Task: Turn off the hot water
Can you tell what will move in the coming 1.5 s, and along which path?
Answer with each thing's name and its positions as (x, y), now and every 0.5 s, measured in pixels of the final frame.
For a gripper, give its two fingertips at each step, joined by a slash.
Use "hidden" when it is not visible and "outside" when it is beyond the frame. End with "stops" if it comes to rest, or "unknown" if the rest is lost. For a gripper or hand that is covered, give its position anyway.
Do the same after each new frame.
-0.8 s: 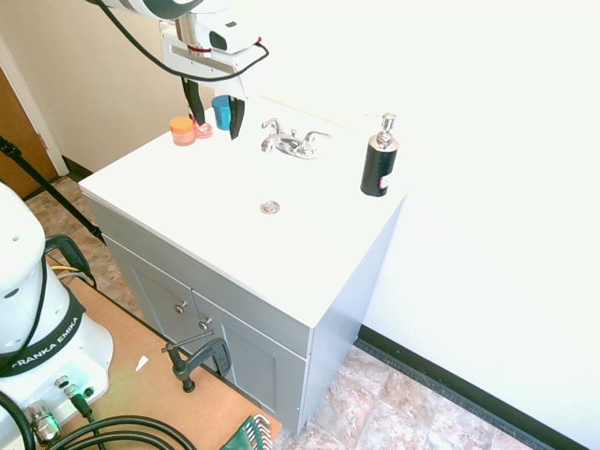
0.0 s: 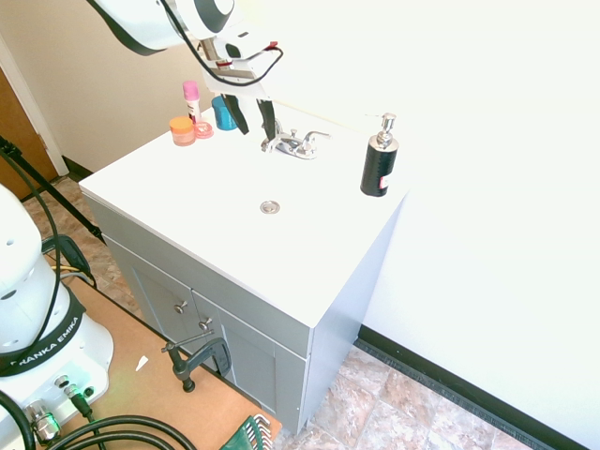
robot gripper: (246, 134)/(272, 140) (267, 129)/(292, 132) (268, 125)/(291, 128) (264, 120)/(288, 124)

